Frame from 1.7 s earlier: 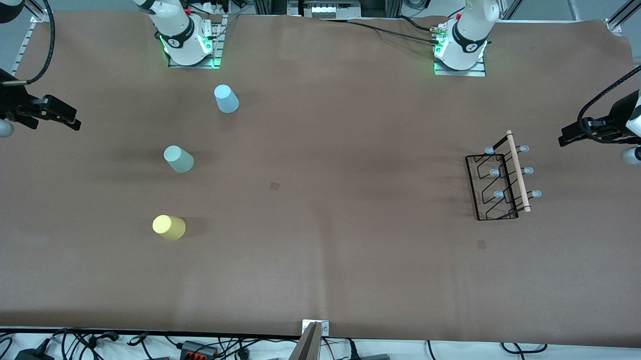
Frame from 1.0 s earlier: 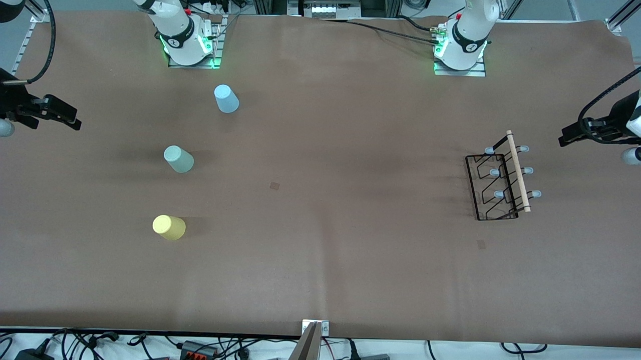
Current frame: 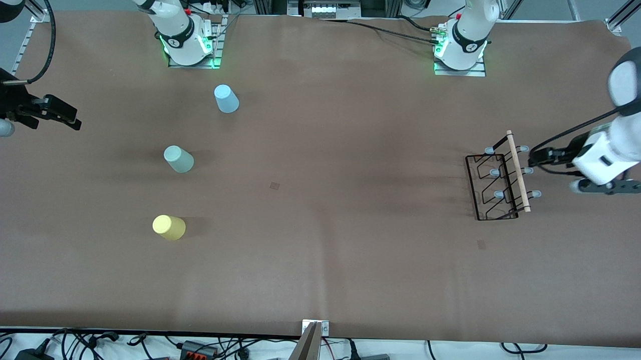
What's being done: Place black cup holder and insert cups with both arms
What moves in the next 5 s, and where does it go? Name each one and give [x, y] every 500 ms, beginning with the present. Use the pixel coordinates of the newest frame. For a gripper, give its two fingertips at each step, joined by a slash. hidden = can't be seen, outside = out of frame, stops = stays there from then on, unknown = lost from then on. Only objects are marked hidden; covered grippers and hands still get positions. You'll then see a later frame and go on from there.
black wire cup holder with wooden handle: [502, 180] [502, 180] [502, 180] [502, 180] [501, 179] [500, 178] [465, 177] [399, 172] [344, 165] [325, 164] [316, 165]
robot's left gripper: [530, 164]/[564, 165] [510, 166]/[539, 166] [505, 164]/[526, 165] [507, 165]/[521, 165] [515, 166]/[520, 166] [516, 165]/[521, 165] [480, 164]/[485, 164] [404, 154]/[409, 155] [342, 145]/[347, 146] [313, 149]/[318, 149] [311, 150]/[315, 150]
robot's right gripper: [38, 126]/[78, 127] [38, 126]/[78, 127] [53, 134]/[90, 135] [86, 144]/[120, 144] [93, 152]/[126, 151] [114, 152]/[145, 150] [135, 157]/[164, 155] [145, 156]/[172, 154] [157, 154]/[182, 153] [161, 156]/[186, 155] [164, 157]/[185, 156]

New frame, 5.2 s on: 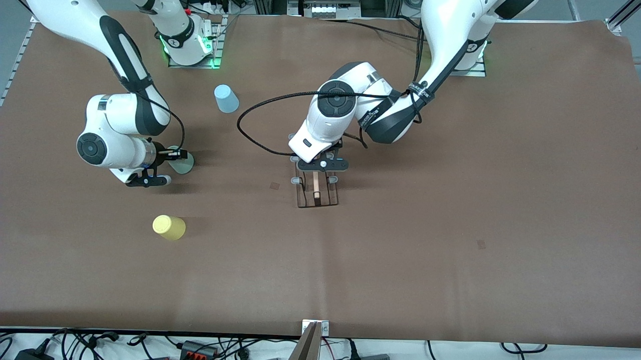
pale green cup: [179, 160] [170, 165] [190, 169] [220, 161] [259, 141] [285, 140] [293, 138] [297, 140] stops
robot's left gripper: [311, 151]/[316, 151] [307, 151]/[319, 151] [344, 179]/[364, 174] [422, 174]/[455, 163] [470, 166]/[506, 160] [467, 163]/[504, 158] [489, 161]/[527, 160] [504, 149]/[539, 145] [504, 143]/[539, 139] [506, 146]/[541, 142] [511, 147]/[547, 142]
robot's right gripper: [166, 157]/[183, 156] [153, 161]/[172, 160] [171, 170]/[191, 168] [201, 156]/[221, 153] [245, 134]/[266, 129] [271, 133]/[291, 128] [278, 133]/[297, 128] [281, 133]/[300, 128] [284, 138]/[303, 133] [279, 141]/[306, 135] [235, 168]/[265, 168]

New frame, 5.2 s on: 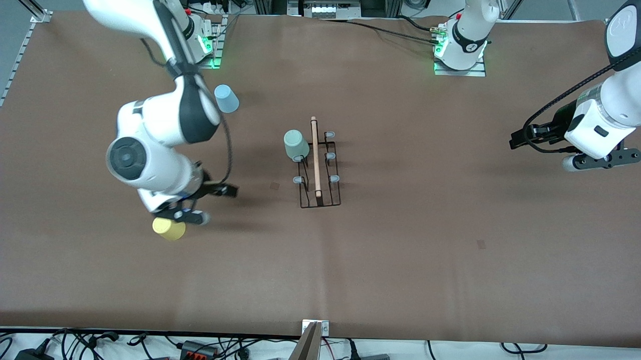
yellow cup: [168, 227] [168, 227] [168, 227] [168, 227] [171, 228] [181, 224] [231, 207] [275, 185] [291, 182] [297, 183] [299, 184]
robot's right gripper: [201, 190]/[230, 195] [148, 216]/[178, 217] [144, 226]/[173, 227] [150, 227]/[177, 227] [155, 228]/[174, 227] [167, 224]/[186, 222] [215, 206]/[236, 202] [263, 181]/[285, 178] [275, 180]/[297, 178] [283, 182]/[305, 180] [287, 183]/[308, 181]

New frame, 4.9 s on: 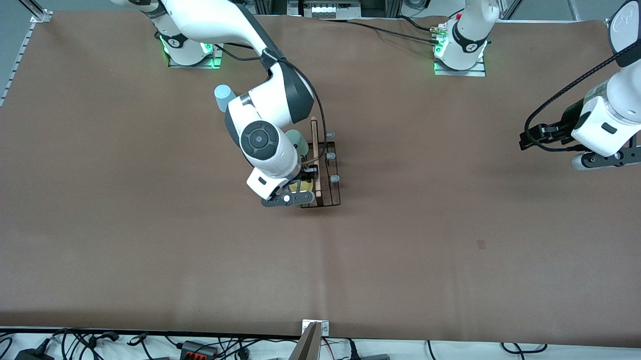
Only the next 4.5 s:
robot's right gripper: [287, 182]/[308, 180] [287, 184]/[307, 182] [284, 184]/[313, 181] [245, 186]/[278, 187] [167, 194]/[204, 195] [115, 197]/[152, 200] [47, 176]/[83, 181] [29, 160]/[68, 162] [41, 142]/[79, 145] [42, 129]/[80, 131]

